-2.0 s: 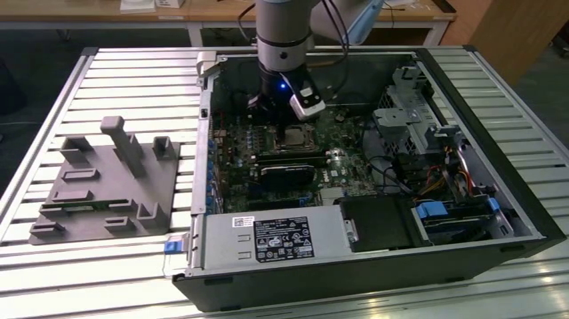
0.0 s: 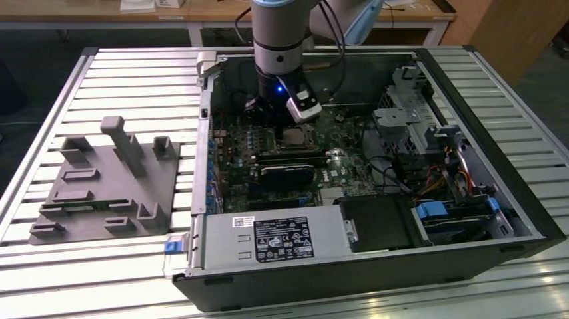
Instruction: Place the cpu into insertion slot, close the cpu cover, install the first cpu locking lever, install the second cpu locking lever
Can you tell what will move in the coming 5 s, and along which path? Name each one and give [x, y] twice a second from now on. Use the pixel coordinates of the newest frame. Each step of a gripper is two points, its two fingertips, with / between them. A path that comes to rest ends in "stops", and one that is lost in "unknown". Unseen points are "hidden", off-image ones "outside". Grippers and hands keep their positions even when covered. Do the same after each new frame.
gripper: [279, 142]/[279, 142] [279, 140]/[279, 140] [280, 140]/[280, 140] [288, 139]/[287, 139] [295, 139]/[294, 139] [295, 136]/[295, 136] [296, 132]/[296, 132] stops

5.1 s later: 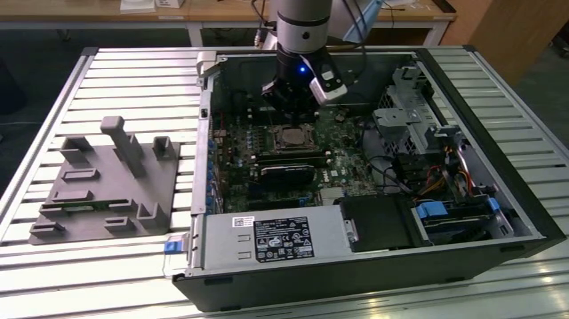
gripper: [294, 130]/[294, 130] [289, 130]/[289, 130] [283, 130]/[283, 130] [280, 131]/[280, 131] [280, 129]/[279, 129] [280, 126]/[280, 126] [280, 124]/[280, 124] [279, 123]/[278, 123] [272, 124]/[272, 124] [266, 124]/[265, 124] [261, 121]/[261, 121]

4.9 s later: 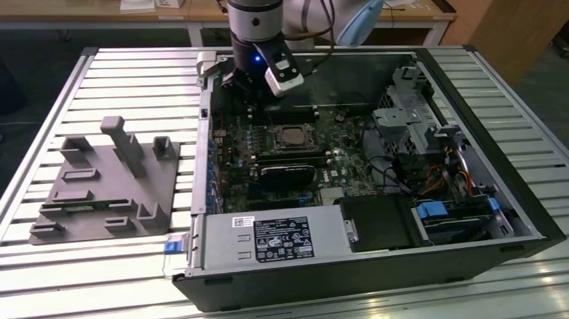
metal cpu locking lever: [269, 113] [269, 113] [269, 113] [269, 113] [270, 113] [276, 115] [286, 118] stops
gripper: [262, 122]/[262, 122] [259, 117]/[259, 117] [258, 111]/[258, 111] [258, 109]/[258, 109] [262, 108]/[262, 108] [270, 108]/[270, 108] [278, 108]/[278, 108] [280, 108]/[280, 108] [280, 109]/[280, 109] [280, 112]/[280, 112] [280, 116]/[280, 116]

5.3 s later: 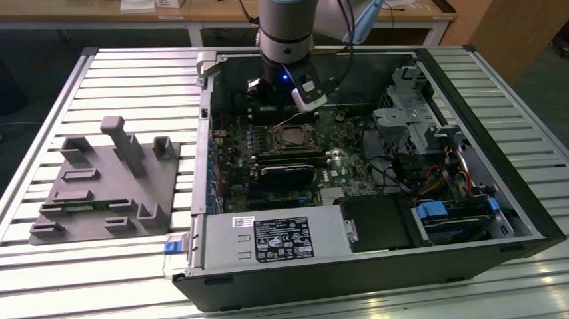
gripper: [281, 118]/[280, 118] [281, 121]/[281, 121] [286, 122]/[286, 122] [293, 121]/[292, 121] stops

